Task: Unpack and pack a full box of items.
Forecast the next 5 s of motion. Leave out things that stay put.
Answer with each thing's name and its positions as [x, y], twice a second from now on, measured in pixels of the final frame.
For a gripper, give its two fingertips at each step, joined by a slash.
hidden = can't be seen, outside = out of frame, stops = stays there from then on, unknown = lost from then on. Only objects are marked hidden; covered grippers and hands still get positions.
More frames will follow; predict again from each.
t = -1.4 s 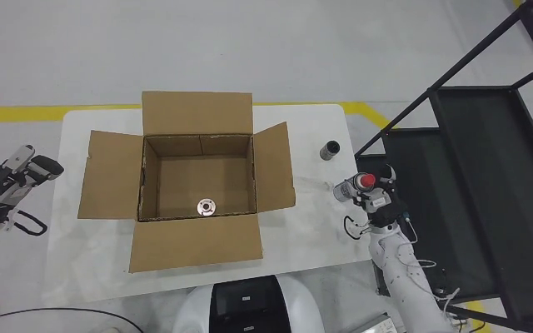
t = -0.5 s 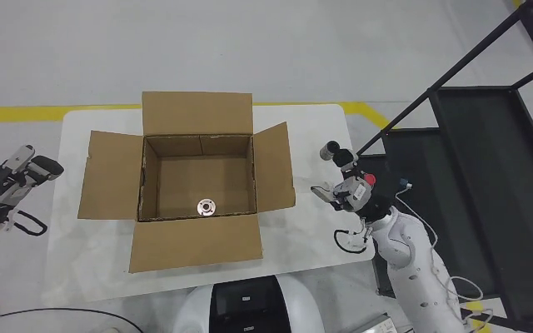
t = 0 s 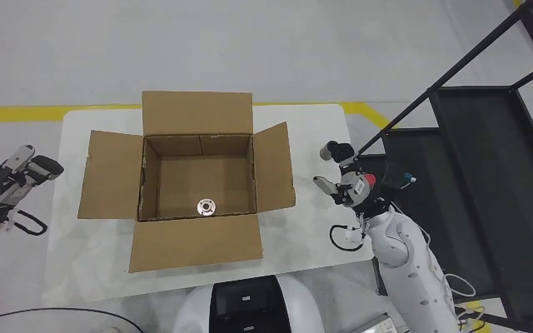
robot's left gripper: [57, 158]/[27, 148] [57, 158]/[27, 148] [57, 158]/[27, 148] [57, 158]/[27, 148] [57, 158]/[27, 148] [57, 158]/[27, 148] [57, 158]/[27, 148] [57, 158]/[27, 148] [57, 158]/[27, 148] [70, 166]/[53, 155] [100, 181]/[97, 170]
robot's right gripper: [314, 181]/[339, 144] [282, 177]/[320, 135] [240, 196]/[274, 153] [236, 198]/[270, 154] [206, 207]/[237, 161] [200, 212]/[229, 164] [200, 212]/[229, 164] [201, 209]/[226, 161] [182, 213]/[206, 166] stops

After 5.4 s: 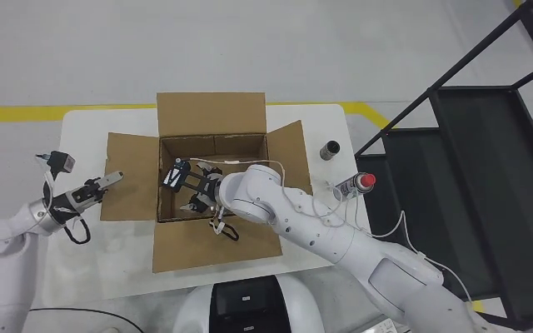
robot's left gripper: [124, 185]/[119, 174] [104, 176]/[92, 163] stops
robot's right gripper: [181, 213]/[205, 166] [196, 209]/[221, 169] [209, 217]/[225, 175] [210, 220]/[222, 179] [215, 222]/[225, 184] [220, 206]/[224, 191] [218, 198]/[220, 192] [206, 192]/[208, 187] [202, 187]/[204, 181] [219, 191]/[221, 184] [210, 193]/[211, 187]

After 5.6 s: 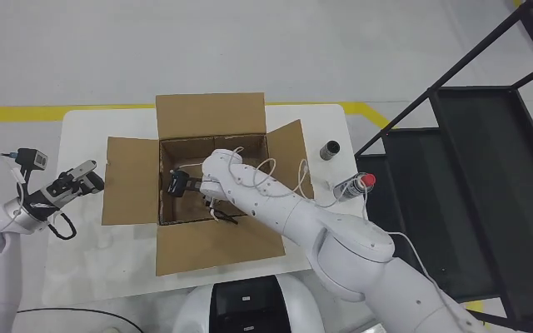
robot's right gripper: [209, 203]/[213, 190] [210, 203]/[214, 192] [208, 216]/[221, 180] [213, 206]/[218, 191] [214, 202]/[217, 194] [198, 190]/[201, 181] [198, 187]/[201, 177] [209, 192]/[212, 181] [209, 192]/[212, 181] [220, 188]/[223, 177] [243, 193]/[245, 182]

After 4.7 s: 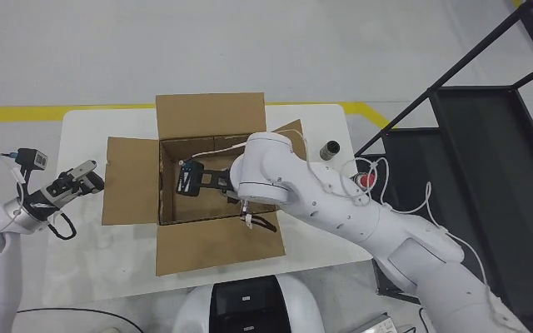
round metal flange: hidden hidden hidden hidden [327, 240] [328, 242] [328, 242] [324, 236] [320, 231] stops
robot's right gripper: [227, 192]/[229, 182] [253, 203]/[255, 193] [285, 213]/[287, 203] [310, 231]/[313, 221] [327, 244]/[331, 235] [328, 247]/[333, 240] [327, 247]/[332, 241] [321, 244]/[327, 238] [317, 234]/[323, 229] [304, 240]/[328, 218] [307, 247]/[336, 215]

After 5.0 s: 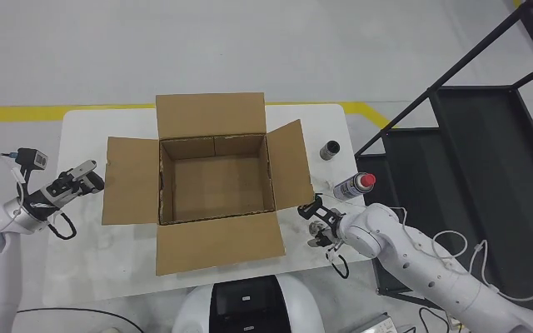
robot's right gripper: [307, 247]/[336, 215] [308, 247]/[336, 215] [308, 247]/[336, 215] [308, 247]/[336, 215] [307, 248]/[335, 216] [308, 248]/[335, 217] [310, 241]/[331, 218] [308, 242]/[329, 220] [314, 234]/[320, 227] [317, 231]/[323, 225] [327, 244]/[331, 236]

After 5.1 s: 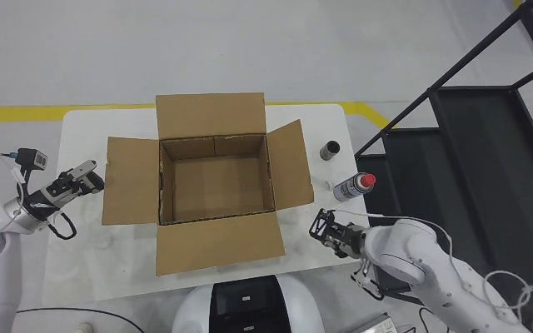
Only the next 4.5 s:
round metal flange: [324, 235] [331, 221] [330, 216] [309, 198] [270, 190] [241, 191] [233, 196] hidden [229, 205] [229, 205]
robot's right gripper: [327, 243]/[331, 234] [330, 227]/[335, 217] [328, 220]/[333, 211] [311, 204]/[316, 193] [267, 193]/[272, 182] [244, 197]/[248, 187] [234, 200]/[238, 191] [229, 204]/[236, 190] [209, 215]/[230, 168] [249, 186]/[280, 136]

